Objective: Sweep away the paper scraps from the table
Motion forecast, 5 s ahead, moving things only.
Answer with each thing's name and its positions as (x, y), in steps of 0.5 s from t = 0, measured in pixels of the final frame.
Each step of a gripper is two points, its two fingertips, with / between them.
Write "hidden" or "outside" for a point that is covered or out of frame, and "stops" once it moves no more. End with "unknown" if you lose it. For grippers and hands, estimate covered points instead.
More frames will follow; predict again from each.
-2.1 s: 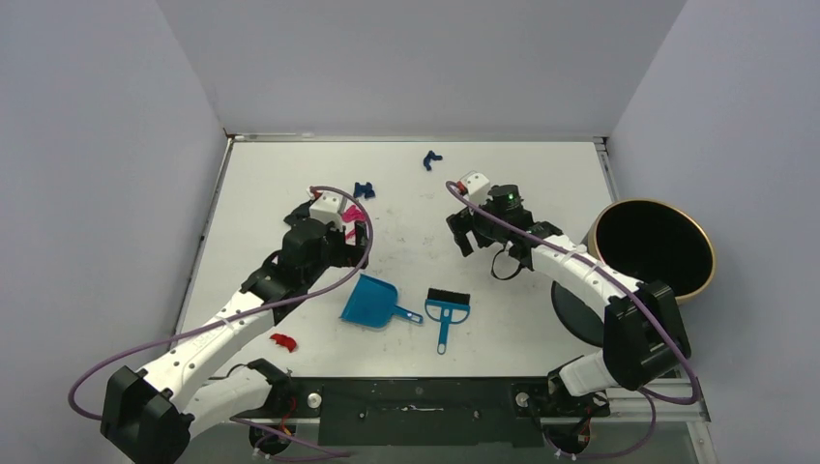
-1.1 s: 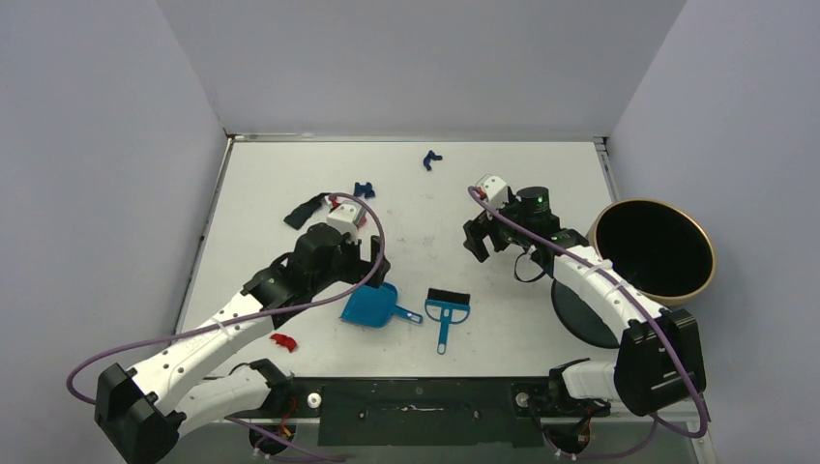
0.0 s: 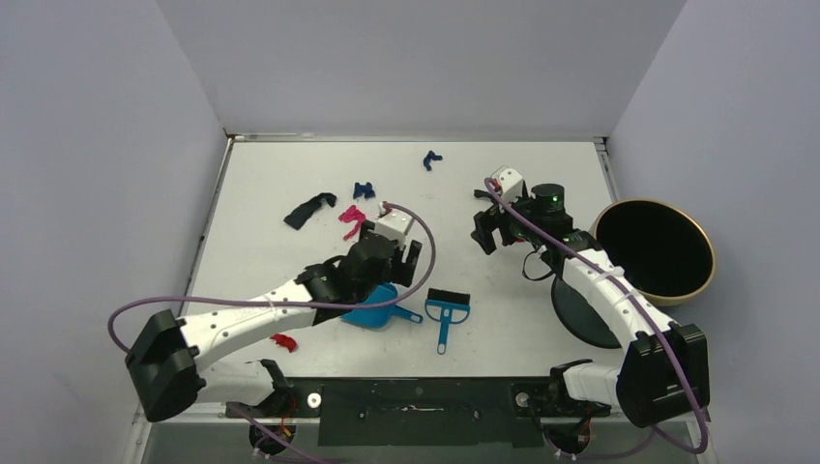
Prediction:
robot's left gripper: (388, 247)/(414, 258) (418, 274)/(428, 278) (423, 293)/(431, 296) (424, 300)/(429, 302) (433, 302)/(433, 302) (428, 292)/(428, 292) (428, 286)/(428, 286) (431, 285)/(431, 285) (395, 283)/(410, 287) (375, 283)/(393, 283) (367, 284)/(392, 280)
robot's right gripper: (472, 234)/(496, 215) (479, 230)/(504, 211) (479, 230)/(504, 211) (478, 230)/(503, 211) (478, 232)/(502, 213) (481, 233)/(505, 216) (457, 272)/(471, 250) (449, 294)/(456, 274) (445, 288)/(451, 274) (455, 313)/(456, 299) (456, 320)/(453, 309)

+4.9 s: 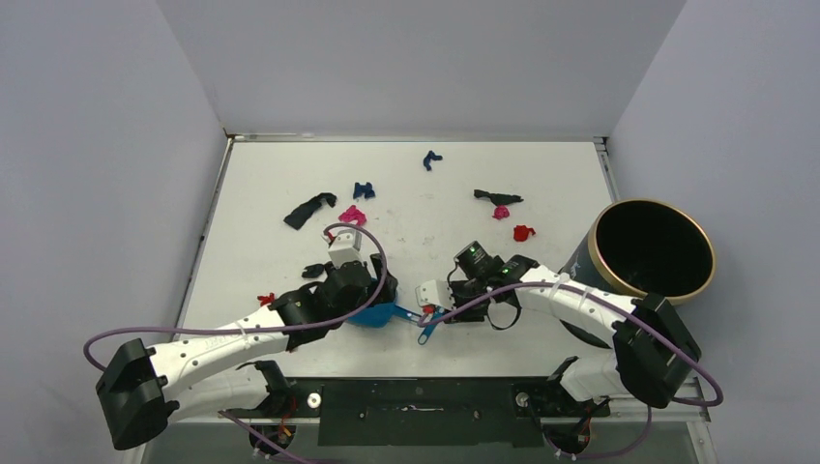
blue hand brush: (443, 313) (443, 313) (443, 313) (444, 305) (447, 274) (445, 272) (445, 273) (440, 283) (421, 304) (417, 315) (421, 305)
robot's left gripper: (369, 284)/(394, 280) (367, 284)/(392, 280) (366, 283)/(390, 278) (368, 285)/(391, 280) (405, 285)/(421, 285) (422, 288)/(428, 288) (426, 291)/(429, 291) (423, 298)/(424, 298) (402, 322)/(402, 323) (397, 326)/(397, 327) (392, 288)/(405, 304)
robot's right gripper: (457, 319)/(455, 308) (457, 331)/(452, 320) (453, 329)/(452, 326) (458, 315)/(458, 314) (457, 295)/(457, 294) (452, 293)/(452, 292) (451, 294)/(451, 293) (448, 310)/(450, 284) (455, 290)/(446, 262) (439, 320)/(431, 302) (440, 299)/(440, 297)

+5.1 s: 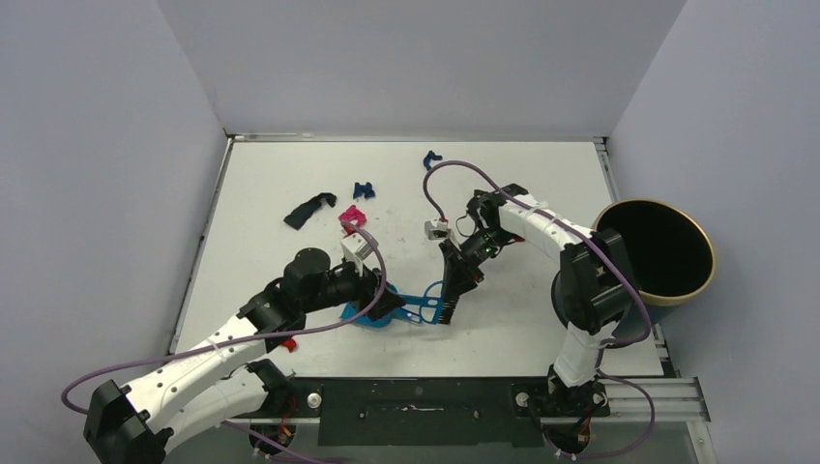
blue hand brush: (423, 302) (423, 306) (421, 301) (417, 300) (361, 276) (300, 249) (293, 249) (293, 250) (294, 253) (294, 259) (294, 283)
blue dustpan: (379, 302) (379, 302) (379, 302) (379, 302) (379, 302) (379, 302) (379, 302) (387, 306) (398, 311) (408, 315) (411, 317)
small red paper scrap: hidden hidden hidden hidden hidden hidden hidden hidden hidden (270, 301) (300, 299)
robot's left gripper: (391, 285)/(405, 298) (396, 283)/(404, 291) (405, 295)/(406, 297) (403, 296)/(404, 296) (347, 277)/(348, 277) (289, 261)/(291, 260) (287, 262)/(288, 262) (293, 245)/(294, 245) (279, 248)/(280, 248) (271, 270)/(272, 270) (300, 280)/(302, 280)
robot's right gripper: (443, 302)/(442, 300) (442, 305)/(441, 303) (441, 300)/(441, 298) (442, 300)/(437, 291) (434, 280)/(441, 259) (404, 321)/(408, 296) (409, 325)/(414, 304) (417, 318)/(417, 313) (439, 320)/(439, 314) (443, 323)/(443, 317) (445, 323)/(445, 317)

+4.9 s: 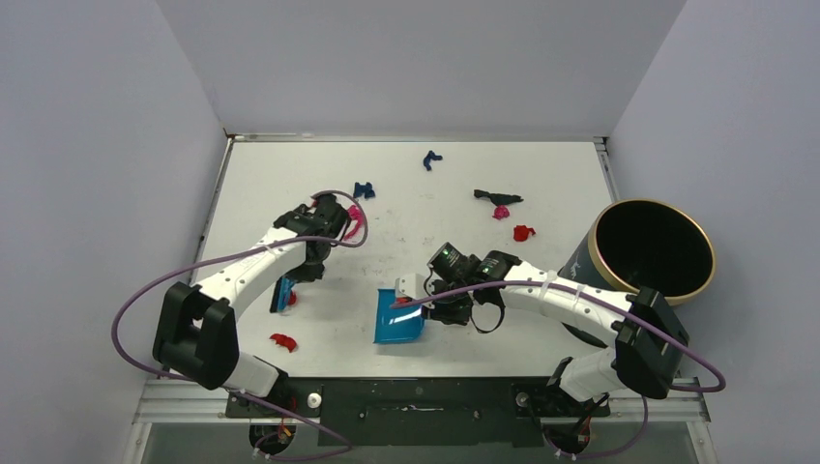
blue hand brush: (288, 287) (321, 270) (286, 311) (313, 324) (359, 302) (374, 278) (342, 262) (337, 245) (349, 232) (364, 238) (389, 249)
blue dustpan: (410, 317) (414, 316) (415, 316) (423, 319) (426, 319) (426, 312) (430, 306) (430, 306) (432, 301) (435, 293) (436, 289)
elongated red paper scrap: (283, 342) (283, 342) (287, 342) (314, 341) (370, 326) (416, 313) (428, 306) (428, 306) (430, 301) (433, 294) (434, 291)
small red paper scrap: (291, 299) (357, 305) (360, 309) (360, 309) (387, 309) (422, 304) (434, 295) (434, 294) (436, 288) (439, 281) (441, 277)
small black paper scrap: (313, 270) (371, 248) (373, 247) (373, 247) (373, 247) (373, 247) (373, 247) (373, 247) (373, 247) (379, 251) (396, 261)
robot's left gripper: (295, 280)/(296, 280) (316, 258)/(317, 258) (285, 302)/(286, 302) (322, 310)/(323, 310) (378, 291)/(379, 291) (365, 276)/(367, 276) (335, 262)/(337, 263) (338, 236)/(339, 236) (353, 211)/(354, 211) (365, 225)/(366, 226) (392, 236)/(393, 237)
robot's right gripper: (445, 323)/(445, 317) (449, 323)/(449, 317) (450, 324)/(450, 318) (459, 324)/(458, 318) (462, 328)/(462, 322) (461, 320)/(462, 312) (475, 325)/(479, 303) (472, 326)/(474, 305) (469, 310)/(470, 305) (479, 308)/(481, 303) (476, 306)/(478, 301)

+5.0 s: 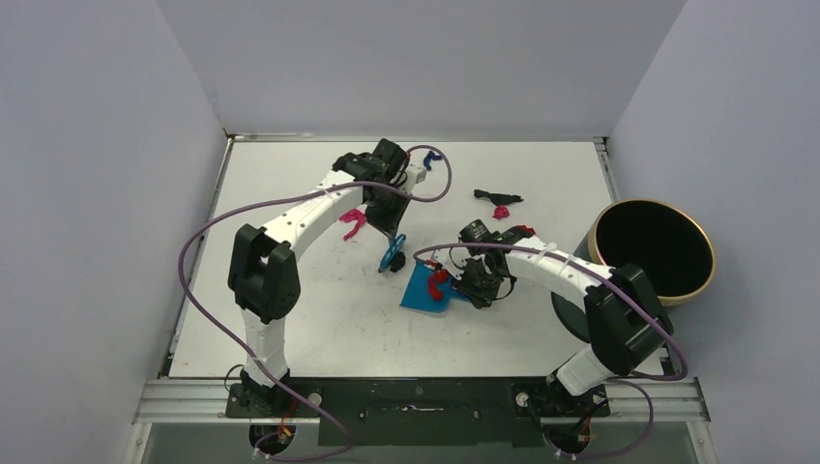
blue hand brush: (391, 250) (404, 247) (371, 186) (350, 211) (383, 239) (410, 259) (386, 244) (386, 249) (408, 257) (426, 260) (432, 266)
small black paper scrap: (397, 261) (422, 274) (413, 269) (413, 269) (418, 271) (422, 273) hidden hidden hidden hidden hidden
long pink paper scrap: (352, 222) (352, 222) (352, 222) (348, 227) (394, 260) (432, 288) (435, 289) (440, 291) (440, 294) (440, 297) (436, 301)
robot's left gripper: (393, 237)/(394, 237) (409, 234)/(410, 234) (367, 175)/(368, 175) (354, 197)/(356, 198) (396, 229)/(397, 230) (407, 241)/(408, 241) (384, 238)/(386, 239) (369, 245)/(371, 245) (399, 235)/(400, 235) (416, 242)/(417, 242) (426, 256)/(427, 256)

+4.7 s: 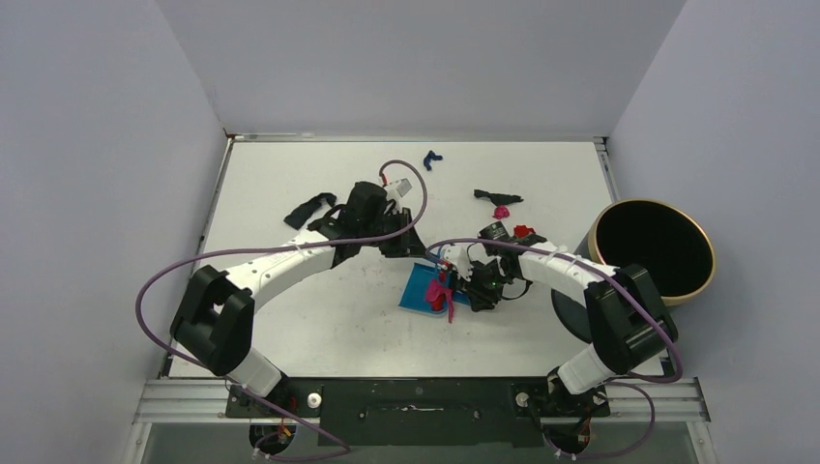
blue hand brush: (434, 263) (430, 269) (427, 267) (407, 228) (386, 199) (379, 192) (371, 184) (383, 226) (374, 248) (352, 250) (352, 246)
blue dustpan: (434, 290) (436, 290) (437, 290) (438, 289) (440, 282) (442, 274) (444, 265) (447, 266) (446, 257) (443, 240) (463, 213)
elongated red paper scrap: (436, 300) (430, 302) (429, 302) (430, 299) (431, 292) (432, 284) (433, 275) (436, 276) (436, 268) (433, 253) (454, 227)
small red paper scrap: (441, 279) (434, 275) (431, 274) (432, 272) (436, 264) (438, 256) (440, 248) (444, 249) (444, 240) (442, 222) (465, 195)
small black paper scrap: hidden (441, 285) (440, 283) (439, 281) (440, 274) (442, 266) (444, 259) (448, 259) (448, 251) (446, 234) (468, 207)
long pink paper scrap: (439, 299) (432, 304) (430, 304) (430, 301) (431, 293) (433, 284) (434, 275) (437, 276) (437, 268) (434, 253) (456, 226)
dark blue paper scrap: hidden hidden hidden hidden hidden hidden (364, 196) (385, 244) (377, 269) (348, 272) (347, 272)
robot's left gripper: (426, 253)/(427, 253) (420, 260)/(421, 260) (413, 257)/(414, 257) (406, 230)/(407, 230) (367, 175)/(368, 175) (367, 167)/(368, 168) (370, 173)/(371, 174) (391, 222)/(392, 223) (359, 228)/(360, 228) (346, 245)/(347, 245) (344, 242)/(345, 242)
robot's right gripper: (472, 309)/(473, 304) (474, 311)/(475, 306) (475, 310)/(476, 306) (476, 310)/(477, 305) (476, 300)/(478, 295) (476, 293)/(479, 289) (477, 289)/(479, 285) (480, 288)/(483, 284) (484, 294)/(486, 290) (482, 270)/(484, 266) (499, 250)/(501, 245)

